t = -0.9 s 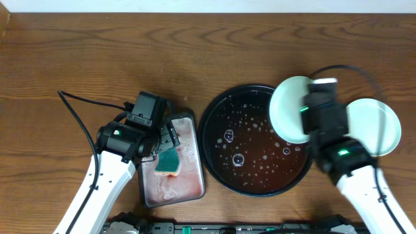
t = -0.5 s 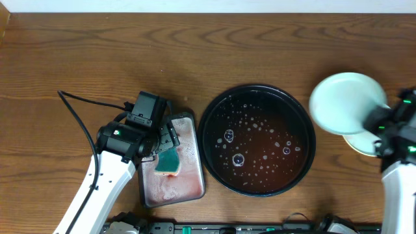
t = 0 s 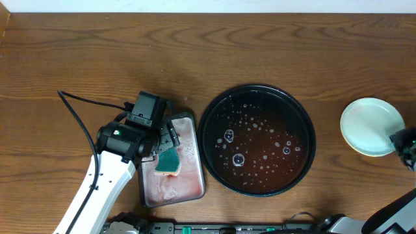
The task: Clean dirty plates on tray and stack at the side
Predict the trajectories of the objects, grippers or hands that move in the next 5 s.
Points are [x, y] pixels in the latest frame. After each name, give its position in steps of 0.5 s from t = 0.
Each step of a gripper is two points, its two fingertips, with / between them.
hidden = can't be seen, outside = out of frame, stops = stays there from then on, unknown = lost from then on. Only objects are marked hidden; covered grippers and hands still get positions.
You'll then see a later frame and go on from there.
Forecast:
robot's left gripper: [143, 144]/[170, 135] [143, 144]/[170, 135] [143, 144]/[170, 135] [143, 144]/[170, 135] [143, 144]/[170, 135] [143, 144]/[170, 135] [142, 144]/[169, 135] [100, 129]/[124, 116] [104, 131]/[127, 124] [112, 134]/[134, 127] [116, 137]/[137, 129]
robot's right gripper: [398, 133]/[405, 147] [324, 100]/[342, 104] [280, 132]/[307, 120] [290, 133]/[325, 117] [299, 134]/[335, 127] [296, 136]/[331, 131] stops

